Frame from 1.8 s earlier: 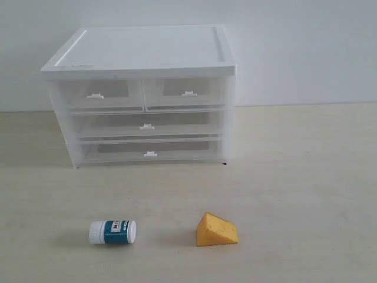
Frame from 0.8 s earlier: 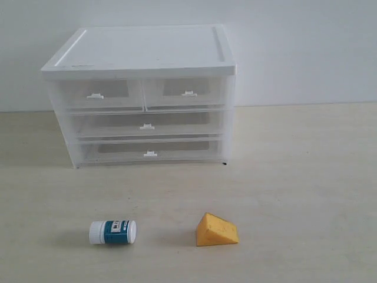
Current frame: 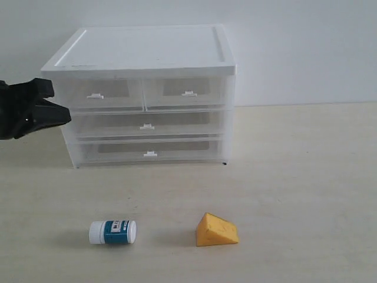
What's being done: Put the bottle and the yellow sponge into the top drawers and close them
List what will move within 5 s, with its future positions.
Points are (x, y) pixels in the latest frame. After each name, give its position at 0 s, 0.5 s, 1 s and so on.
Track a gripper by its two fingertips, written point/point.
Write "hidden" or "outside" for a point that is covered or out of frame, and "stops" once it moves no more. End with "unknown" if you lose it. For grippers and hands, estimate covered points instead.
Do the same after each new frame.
robot's left gripper: (69, 119)/(71, 118) (64, 95)/(66, 94) (71, 97)/(72, 96) (71, 96)/(73, 95) (74, 96)/(76, 96) (69, 95)/(71, 95) (69, 94)/(71, 93) (69, 93)/(71, 93) (71, 92)/(73, 91) (89, 90)/(90, 90) (94, 86)/(96, 85)
robot's right gripper: outside outside outside outside outside outside (268, 96)/(268, 97) (224, 97)/(224, 97) (197, 87)/(201, 105) (190, 86)/(196, 104) (189, 89)/(195, 106)

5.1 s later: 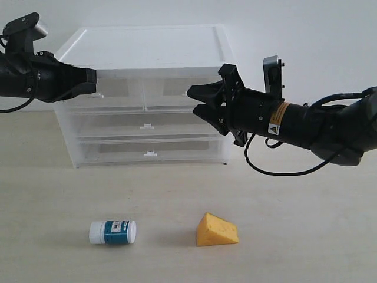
small clear plastic drawer: (185, 92) (185, 92) (185, 92) (185, 92) (183, 97) (180, 101) (179, 108) (179, 113) (178, 117) (181, 124) (186, 129)
robot's right gripper: (189, 89)/(195, 106) (193, 85)/(200, 103) (184, 86)/(191, 103) (188, 93)/(188, 94) (181, 98)/(181, 99) (177, 111)/(178, 111) (179, 125)/(179, 125) (177, 131)/(177, 132) (176, 138)/(176, 138) (182, 145)/(182, 146) (178, 156)/(196, 169)

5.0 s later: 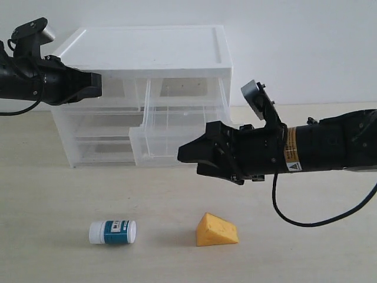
yellow wedge sponge: (216, 231) (216, 231) (216, 231) (216, 231) (216, 231) (216, 231) (216, 231) (216, 231) (216, 231) (211, 232) (207, 232)
small clear plastic drawer: (186, 129) (186, 129) (184, 129) (183, 129) (181, 131) (178, 132) (179, 131) stops
robot's right gripper: (178, 156)/(196, 169) (181, 181)/(200, 189) (190, 205)/(211, 208) (202, 210)/(220, 202) (205, 221)/(221, 206) (201, 220)/(218, 206) (209, 228)/(227, 213) (211, 230)/(226, 211) (213, 240)/(226, 217) (206, 242)/(219, 219) (206, 243)/(217, 218)

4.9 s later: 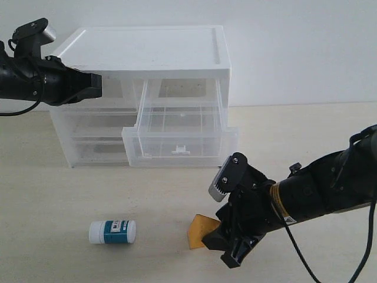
yellow wedge sponge: (207, 233) (207, 229) (206, 231) (204, 234) (202, 236) (201, 236) (189, 211) (175, 114) (171, 75) (181, 94) (187, 126)
robot's right gripper: (205, 243)/(216, 219) (209, 238)/(215, 209) (197, 245)/(201, 215) (192, 250)/(195, 227) (195, 257)/(198, 237) (200, 247)/(207, 230) (191, 228)/(199, 210) (171, 124)/(183, 110) (167, 86)/(181, 78) (175, 100)/(192, 91) (145, 56)/(164, 58)

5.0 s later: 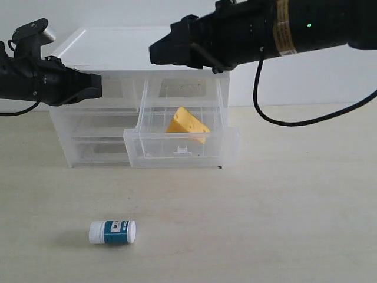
yellow wedge sponge: (187, 126) (188, 123) (188, 121) (189, 116) (191, 101) (190, 91) hidden hidden (188, 90) hidden hidden
small clear plastic drawer: (182, 130) (183, 128) (183, 127) (184, 123) (186, 111) (185, 102) (184, 100) (184, 100) (184, 99) (184, 96) (184, 93)
robot's right gripper: (145, 56)/(164, 58) (153, 144)/(173, 143) (169, 162)/(193, 157) (167, 148)/(192, 143) (161, 126)/(186, 122) (156, 110)/(181, 105) (147, 107)/(171, 102) (166, 105)/(190, 101) (187, 105)/(212, 100) (178, 98)/(203, 93) (176, 92)/(200, 87)

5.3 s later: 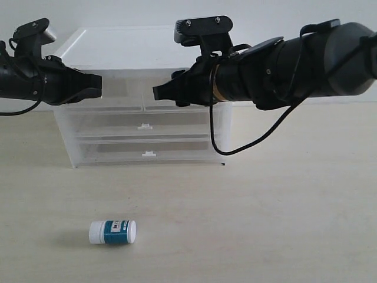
robot's left gripper: (98, 93)/(100, 93) (100, 95)/(101, 95) (100, 100)/(101, 100) (100, 102)/(101, 102) (78, 93)/(80, 94) (75, 101)/(76, 103) (94, 110)/(94, 112) (93, 101)/(94, 103) (84, 103)/(86, 105) (89, 83)/(97, 96) (91, 81)/(100, 104)
robot's right gripper: (169, 90)/(193, 85) (172, 96)/(187, 93) (204, 87)/(205, 87) (189, 88)/(189, 88) stops

